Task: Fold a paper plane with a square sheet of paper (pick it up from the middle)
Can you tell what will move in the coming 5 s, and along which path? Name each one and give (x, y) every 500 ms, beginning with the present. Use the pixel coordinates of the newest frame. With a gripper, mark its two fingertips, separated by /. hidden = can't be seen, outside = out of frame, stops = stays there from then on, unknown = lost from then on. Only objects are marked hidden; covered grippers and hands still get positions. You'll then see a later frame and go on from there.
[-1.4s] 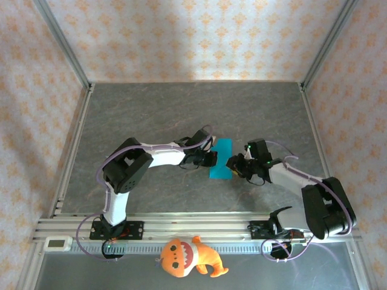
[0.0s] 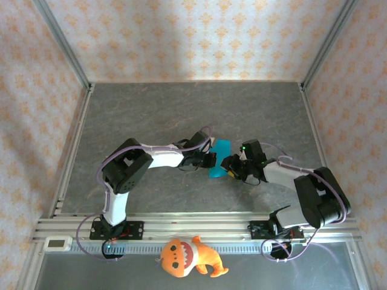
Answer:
teal paper sheet: (220, 158) (220, 158) (221, 159) (221, 159) (221, 157) (222, 153) (237, 152) (230, 153) (218, 155) (212, 157) (212, 157)
robot's left gripper: (214, 163)/(214, 163) (215, 163)/(215, 163) (215, 164)/(215, 164) (215, 164)/(215, 164) (210, 160)/(213, 160) (185, 149)/(194, 148) (163, 149)/(175, 145) (155, 151)/(166, 145) (157, 153)/(169, 148) (185, 153)/(193, 150) (194, 158)/(200, 155)
robot's right gripper: (221, 166)/(227, 171) (223, 157)/(227, 162) (224, 156)/(227, 158) (226, 156)/(227, 157) (227, 156)/(227, 156) (226, 149)/(227, 149) (244, 139)/(244, 139) (229, 146)/(229, 146) (205, 153)/(209, 152) (218, 151)/(221, 152) (220, 159)/(220, 159)

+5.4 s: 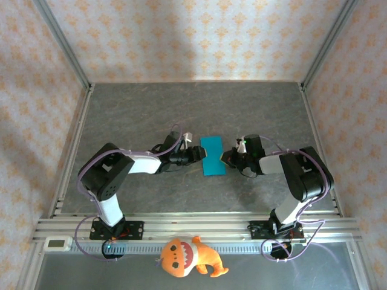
robot's right gripper: (221, 159)/(221, 159) (221, 159)/(221, 159) (221, 159)/(221, 159) (221, 159)/(221, 159) (221, 159)/(221, 159) (221, 159)/(221, 159) (221, 158)/(222, 159) (220, 154)/(224, 156) (210, 170)/(217, 166) (204, 178)/(212, 171) (203, 174)/(210, 167)

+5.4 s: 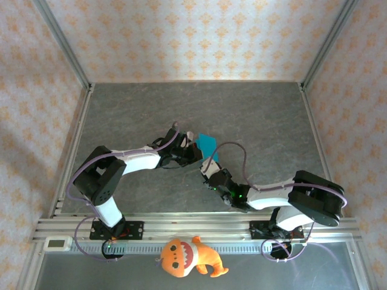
teal paper sheet: (209, 153) (209, 154) (209, 154) (209, 154) (207, 153) (201, 157) (197, 166) stops
robot's left gripper: (203, 157)/(203, 157) (203, 157)/(203, 157) (202, 158)/(202, 158) (202, 158)/(202, 158) (198, 159)/(204, 156) (182, 150)/(190, 145) (187, 150)/(191, 148) (198, 151)/(199, 151) (197, 156)/(197, 156) stops
robot's right gripper: (206, 168)/(211, 164) (207, 169)/(210, 167) (206, 169)/(207, 168) (206, 170)/(208, 168) (206, 169)/(206, 169) (195, 170)/(195, 169) (195, 177)/(195, 177) (196, 181)/(196, 181) (197, 181)/(198, 180) (200, 175)/(200, 175) (203, 174)/(203, 174)

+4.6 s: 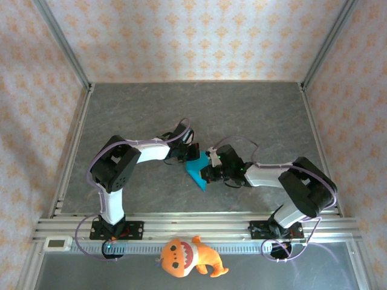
robot's left gripper: (198, 156)/(198, 156) (198, 156)/(198, 156) (198, 156)/(198, 156) (198, 156)/(198, 156) (198, 156)/(198, 156) (196, 155)/(197, 155) (190, 152)/(191, 152) (195, 166)/(195, 166) (197, 169)/(197, 169) (193, 173)/(193, 173) (196, 168)/(196, 168)

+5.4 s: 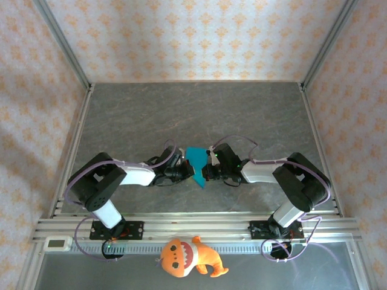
robot's right gripper: (203, 173)/(203, 173) (200, 166)/(206, 166) (196, 178)/(197, 178) (200, 183)/(200, 183) (199, 183)/(199, 183) (198, 186)/(198, 186) (203, 190)/(203, 190) (194, 180)/(194, 180) (199, 184)/(199, 184) (197, 181)/(197, 181) (205, 187)/(205, 187)

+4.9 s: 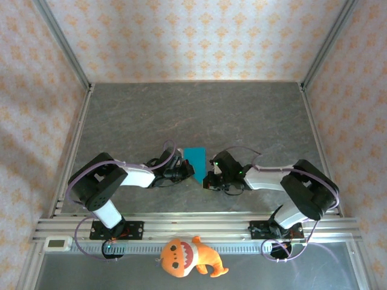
robot's left gripper: (193, 172)/(193, 172) (193, 172)/(193, 172) (195, 166)/(195, 166) (194, 171)/(194, 171) (187, 165)/(187, 165) (184, 159)/(184, 159) (192, 167)/(193, 167) (183, 163)/(183, 163) (190, 160)/(190, 160) (191, 166)/(191, 166) (191, 166)/(191, 166)
robot's right gripper: (203, 186)/(204, 186) (197, 175)/(197, 176) (199, 178)/(199, 178) (199, 178)/(199, 178) (201, 177)/(201, 177) (201, 176)/(201, 176) (201, 176)/(201, 176) (201, 176)/(201, 176) (201, 176)/(201, 176) (200, 175)/(200, 175) (193, 174)/(193, 174)

